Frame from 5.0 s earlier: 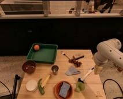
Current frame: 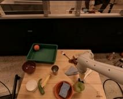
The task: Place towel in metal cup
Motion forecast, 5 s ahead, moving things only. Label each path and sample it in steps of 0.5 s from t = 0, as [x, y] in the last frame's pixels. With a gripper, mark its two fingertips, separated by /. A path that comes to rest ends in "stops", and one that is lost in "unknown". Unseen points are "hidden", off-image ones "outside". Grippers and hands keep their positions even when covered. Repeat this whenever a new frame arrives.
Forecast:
robot's right gripper: [81, 79]/[76, 67] [80, 78]/[74, 66] [78, 76]/[71, 64] [77, 74]/[71, 63] [75, 75]/[69, 64] [75, 75]/[70, 64] [75, 75]/[70, 65] [75, 74]/[72, 67] [74, 72]/[73, 70] [75, 71]/[74, 69] [75, 70]/[75, 68]

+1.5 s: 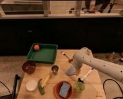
grey-blue towel: [72, 71] [73, 71] [73, 71] [73, 71] [73, 71] [73, 71] [73, 71] [73, 71] [72, 70] [71, 70] [70, 70]
robot's right gripper: [77, 74]/[71, 63] [75, 75]/[69, 64] [75, 75]/[70, 64] [75, 75]/[70, 65] [75, 74]/[72, 67] [74, 72]/[73, 70] [75, 71]/[74, 69] [75, 70]/[75, 68] [75, 68]/[74, 67] [73, 67]/[72, 66] [72, 67]/[71, 65]

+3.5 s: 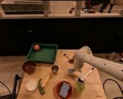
grey-blue towel: [73, 71] [72, 70] [71, 70] [70, 70] [68, 70] [67, 69] [66, 69] [65, 69] [64, 69] [62, 68] [61, 68]
robot's right gripper: [75, 70]/[75, 68] [75, 68]/[74, 67] [73, 67]/[72, 66] [72, 67]/[71, 65] [71, 66]/[70, 65] [69, 66]/[69, 65] [68, 66]/[68, 64] [67, 65]/[66, 64] [66, 65]/[66, 64] [65, 65]/[64, 64] [64, 65]/[63, 64]

